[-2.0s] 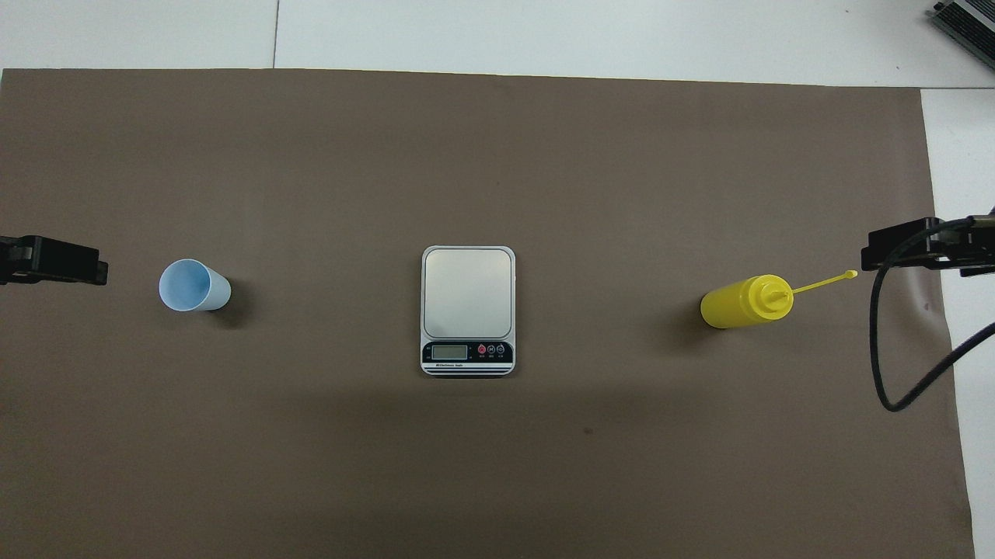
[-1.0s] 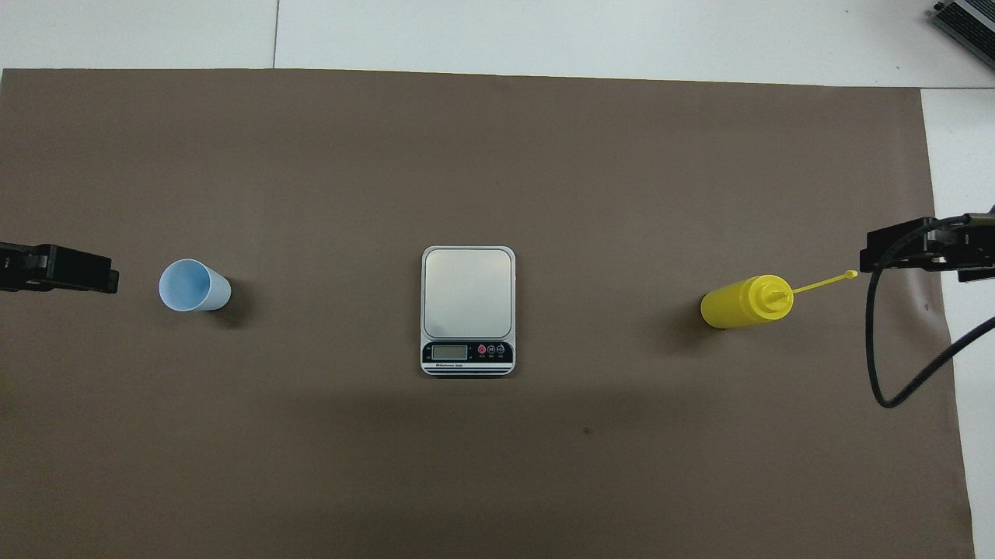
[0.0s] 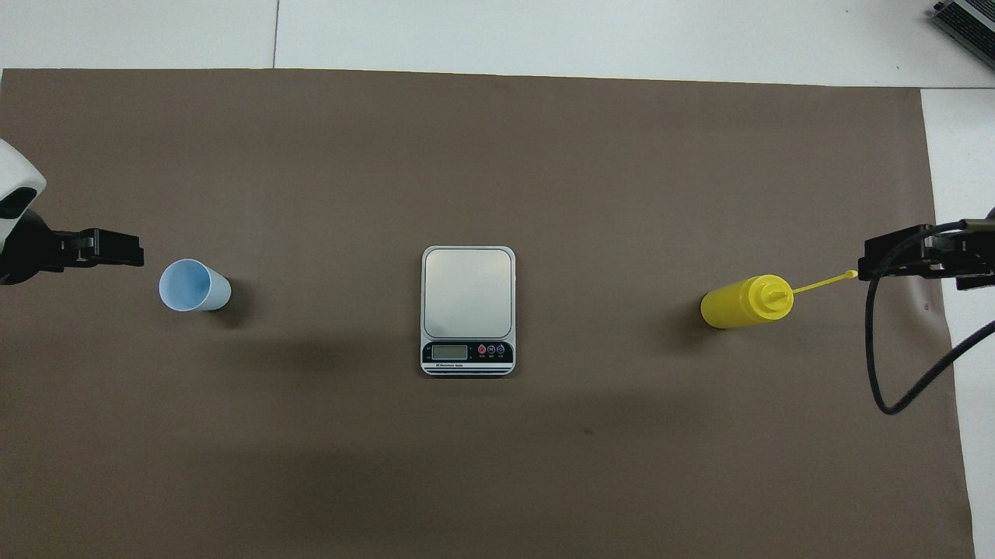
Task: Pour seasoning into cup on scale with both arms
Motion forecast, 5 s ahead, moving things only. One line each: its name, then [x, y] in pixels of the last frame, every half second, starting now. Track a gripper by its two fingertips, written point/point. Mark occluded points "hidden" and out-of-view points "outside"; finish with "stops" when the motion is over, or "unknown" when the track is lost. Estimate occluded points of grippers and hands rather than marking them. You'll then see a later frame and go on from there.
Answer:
light blue cup: [194, 286] [194, 286] [194, 286] [194, 286] [196, 286] [192, 283] [191, 253] [248, 245] [386, 252] [434, 272] [459, 280]
robot's left gripper: [133, 255]/[57, 262] [163, 266]/[99, 277] [166, 275]/[107, 291] [182, 284]/[128, 302] [182, 294]/[157, 302] [161, 281]/[159, 282] [176, 254]/[174, 255] [287, 253]/[285, 254] [367, 260]/[365, 261] [424, 284]/[422, 285] [440, 289]/[438, 290]

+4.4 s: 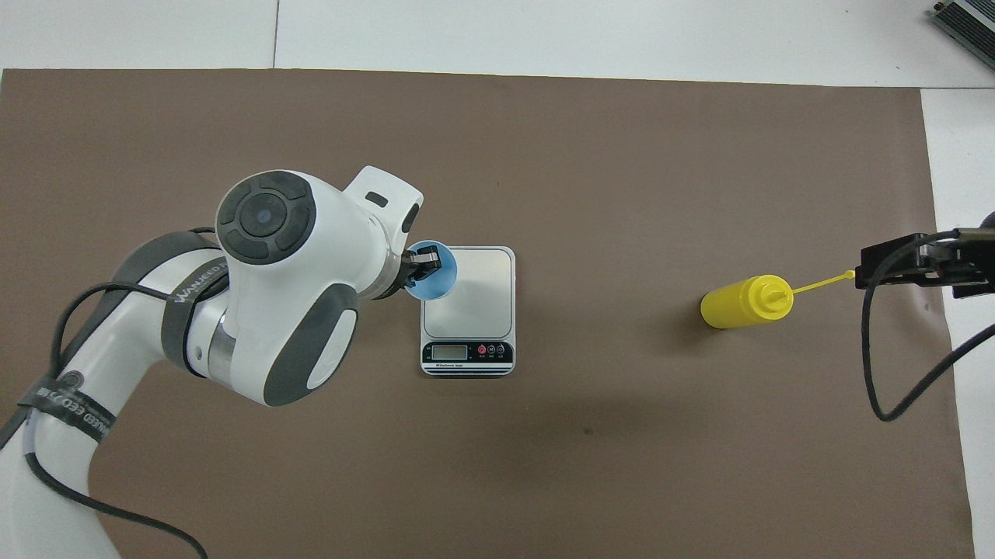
light blue cup: [429, 270] [457, 278] [467, 292] stops
robot's left gripper: [419, 283]/[417, 283] [437, 286]/[435, 287] [444, 298]/[442, 299] [448, 302]/[446, 303] [449, 302]/[447, 302] [452, 299]/[441, 303] [450, 270]/[392, 287] [353, 227]/[286, 246] [221, 239]/[141, 248] [142, 250]/[57, 246] [110, 237]/[22, 236]
robot's right gripper: [956, 288]/[864, 279] [955, 290]/[863, 281] [954, 294]/[862, 285] [954, 296]/[862, 287] [954, 296]/[862, 287] [955, 296]/[862, 287] [956, 295]/[864, 285] [957, 294]/[865, 285] [978, 297]/[885, 285] [993, 299]/[901, 285] outside/[913, 285]

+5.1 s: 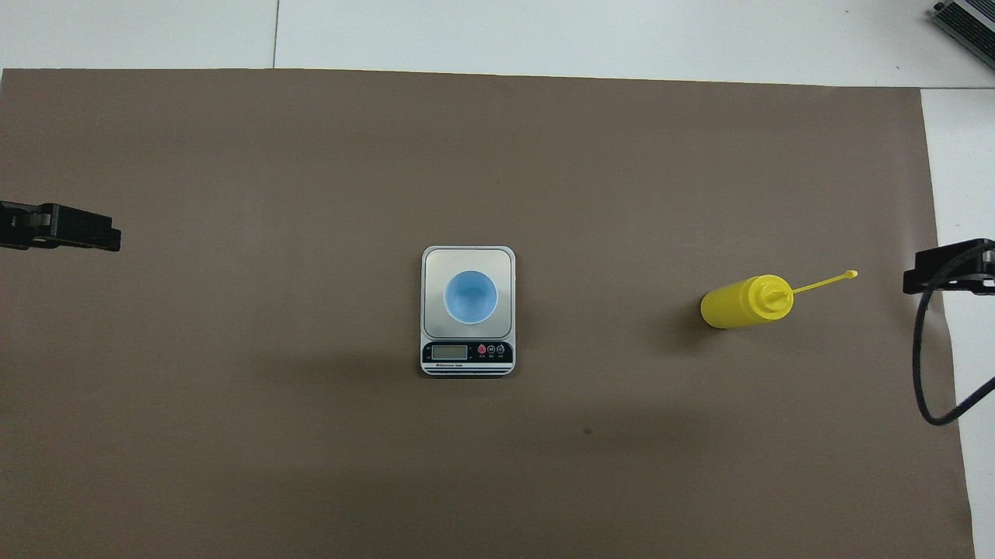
robot's left gripper: [108, 238]/[20, 237] [110, 254]/[24, 252] [107, 254]/[21, 252] [101, 254]/[14, 253] stops
robot's right gripper: outside/[913, 285] outside/[913, 285] outside/[913, 283] outside/[952, 316] outside/[964, 354] outside/[955, 380] [948, 335]/[913, 380] [905, 328]/[871, 376] [861, 316]/[829, 364] [810, 299]/[779, 345] [789, 290]/[756, 335]

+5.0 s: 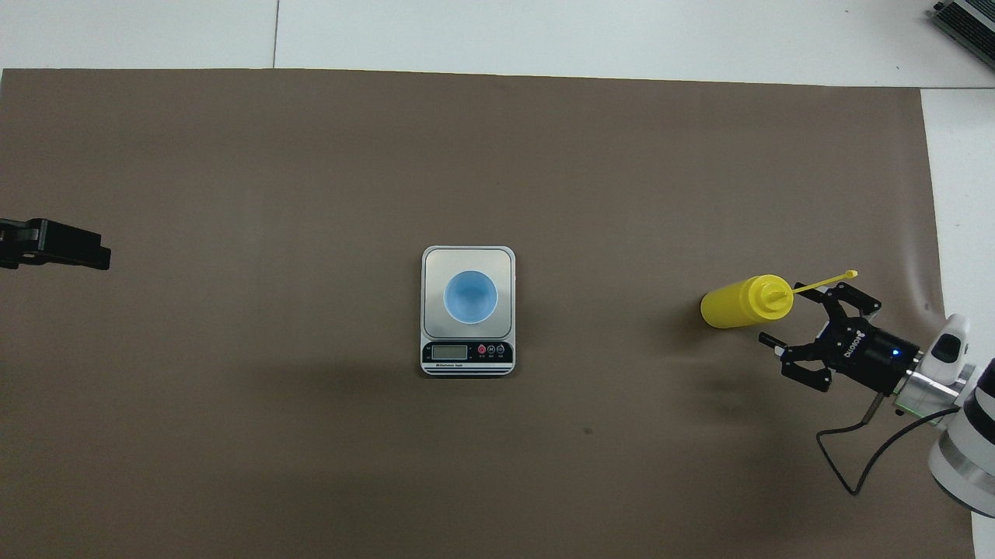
yellow squeeze bottle: [748, 301] [748, 301] [748, 301] [746, 300] [746, 301] [745, 298] [745, 296] [750, 285] [761, 265] [778, 243] [779, 223]
robot's right gripper: [789, 290]/[757, 335] [771, 282]/[737, 327] [761, 280]/[727, 324] [754, 276]/[717, 318] [748, 279]/[713, 320] [739, 277]/[714, 306] [734, 279]/[716, 300] [739, 261]/[720, 284] [748, 246]/[730, 271] [766, 225]/[750, 253] [766, 209]/[750, 239]

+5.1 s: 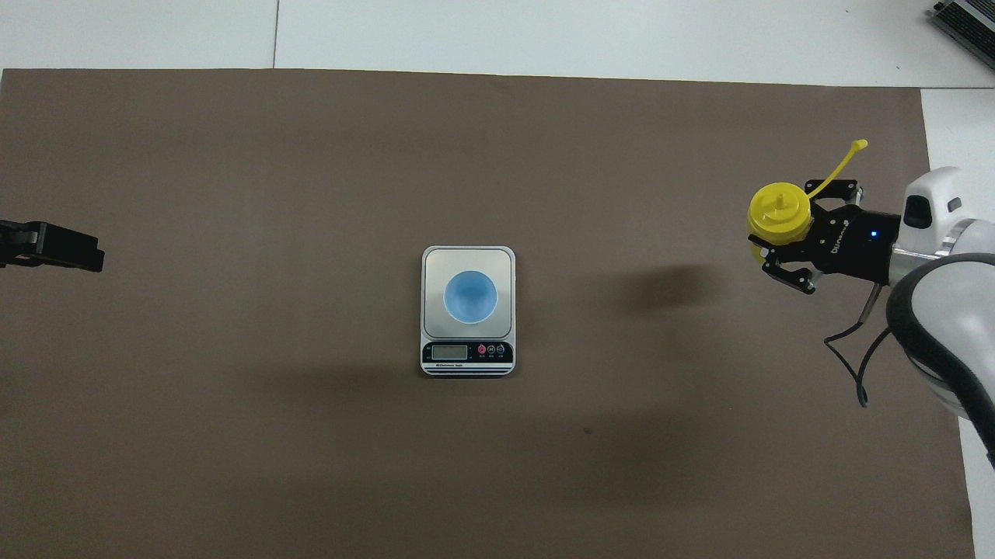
yellow squeeze bottle: [779, 220] [744, 210] [666, 211] [574, 236] [580, 236] [594, 227] [576, 242] [559, 250] stops
robot's right gripper: [764, 207]/[748, 237] [719, 201]/[704, 233] [621, 201]/[612, 234] [569, 218]/[569, 250] [569, 218]/[579, 248] [582, 211]/[597, 238] [548, 226]/[564, 252] [549, 231]/[564, 257] stops

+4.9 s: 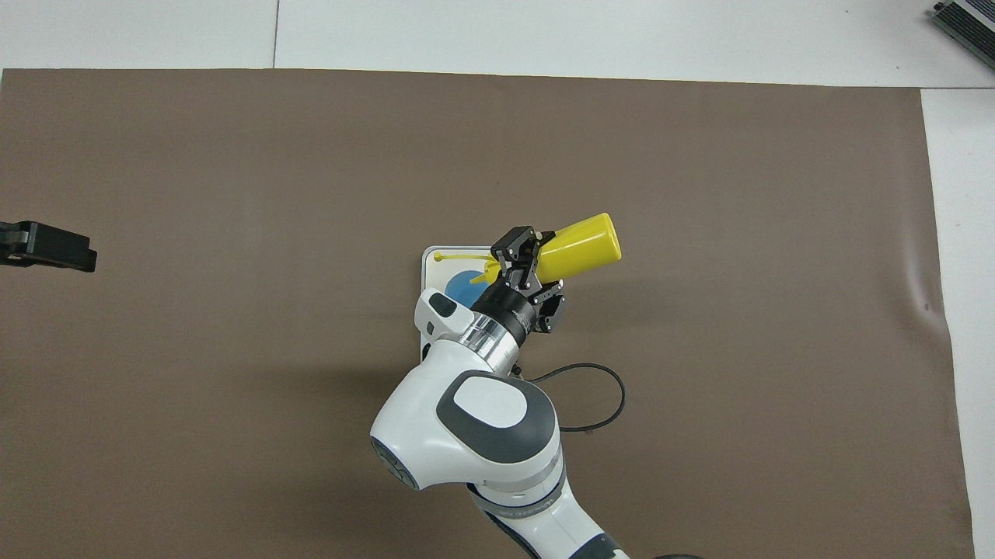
yellow squeeze bottle: [555, 256] [574, 259] [604, 272] [648, 277] [693, 279] [734, 283] [770, 292] [780, 292] stops
robot's right gripper: [553, 232]/[559, 259] [586, 231]/[576, 260] [630, 260]/[608, 288] [657, 273]/[634, 299] [695, 266]/[675, 291] [721, 271]/[704, 295] [757, 276]/[741, 299] [767, 275]/[753, 298] [781, 265]/[752, 310] [802, 270]/[772, 317] [840, 298]/[814, 346]

